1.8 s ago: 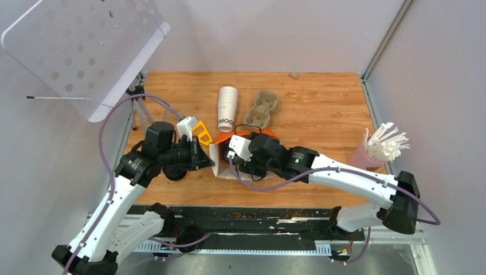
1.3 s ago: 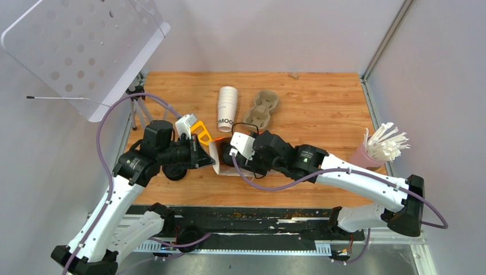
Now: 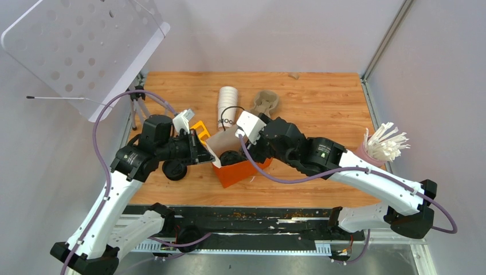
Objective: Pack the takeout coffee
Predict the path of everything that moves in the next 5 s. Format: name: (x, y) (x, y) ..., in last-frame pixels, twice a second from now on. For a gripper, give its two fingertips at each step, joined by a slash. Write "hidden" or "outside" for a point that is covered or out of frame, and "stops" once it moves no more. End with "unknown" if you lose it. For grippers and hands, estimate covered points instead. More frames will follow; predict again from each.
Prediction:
robot's left gripper: (215, 158)/(215, 158) (211, 151)/(215, 150) (196, 137)/(215, 139) (183, 128)/(204, 134) (178, 132)/(200, 138) (181, 141)/(202, 147) (187, 145)/(205, 153) (185, 147)/(203, 157) stops
robot's right gripper: (250, 146)/(261, 128) (244, 134)/(259, 114) (237, 125)/(259, 104) (268, 85)/(295, 76) (294, 90)/(320, 86) (351, 108)/(378, 107) (366, 135)/(385, 135) (371, 145)/(377, 145) (373, 141)/(383, 142) (379, 140)/(379, 140) (401, 126)/(402, 126)

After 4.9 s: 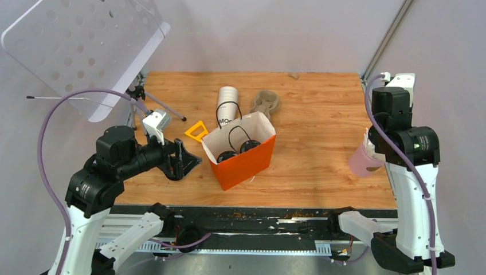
white wrapped straw: hidden (384, 138) (388, 126) (361, 110) (303, 108) (272, 113) (264, 105) (252, 125) (232, 143) stops
robot's right gripper: (399, 126)/(399, 126) (421, 120)/(422, 120) (432, 100)/(433, 100) (382, 89)/(383, 89) (322, 85)/(322, 85) (279, 87)/(279, 87) (286, 77)/(287, 77) (262, 101)/(262, 101) (237, 121)/(237, 121) (245, 112)/(258, 112) (312, 106)/(324, 109)

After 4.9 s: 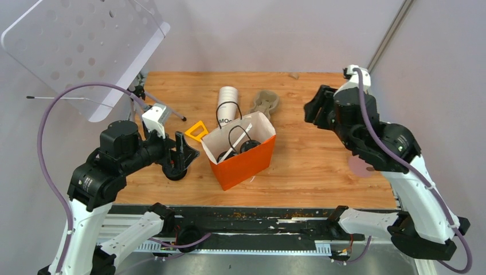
white wrapped straw: (235, 144) (235, 144) (235, 144) (238, 145) (244, 146) stops
white wrapped straw: hidden (384, 144) (384, 144) (384, 144) (384, 144) hidden hidden hidden hidden (387, 137) (355, 117)
robot's right gripper: (306, 106)/(320, 108) (262, 113)/(268, 113) (247, 124)/(252, 123) (256, 124)/(258, 123) (272, 122)/(276, 122) (343, 118)/(353, 123) (376, 134)/(389, 143) (385, 149)/(395, 157) (395, 152)/(396, 152) (418, 127)/(418, 128) (379, 105)/(379, 105)

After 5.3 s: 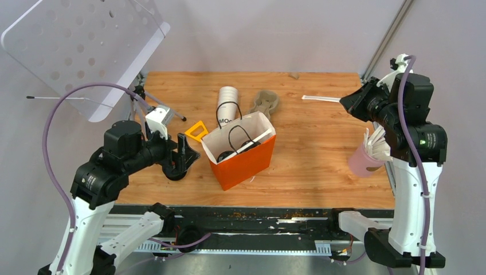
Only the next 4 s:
white wrapped straw: (326, 99) (294, 106) (284, 122) (264, 131) (247, 137) (243, 141) stops
robot's left gripper: (179, 145)/(200, 153) (183, 142)/(204, 149) (183, 140)/(203, 146) (183, 138)/(204, 144) (182, 136)/(203, 142) (180, 136)/(201, 141) (181, 133)/(203, 138) (179, 105)/(201, 112) (170, 116)/(193, 122)
robot's right gripper: (343, 100)/(344, 100) (322, 109)/(322, 109) (314, 119)/(315, 119) (295, 126)/(295, 126) (260, 125)/(261, 125) (254, 125)/(255, 125) (258, 105)/(273, 104) (298, 103)/(324, 101) (308, 117)/(335, 115)

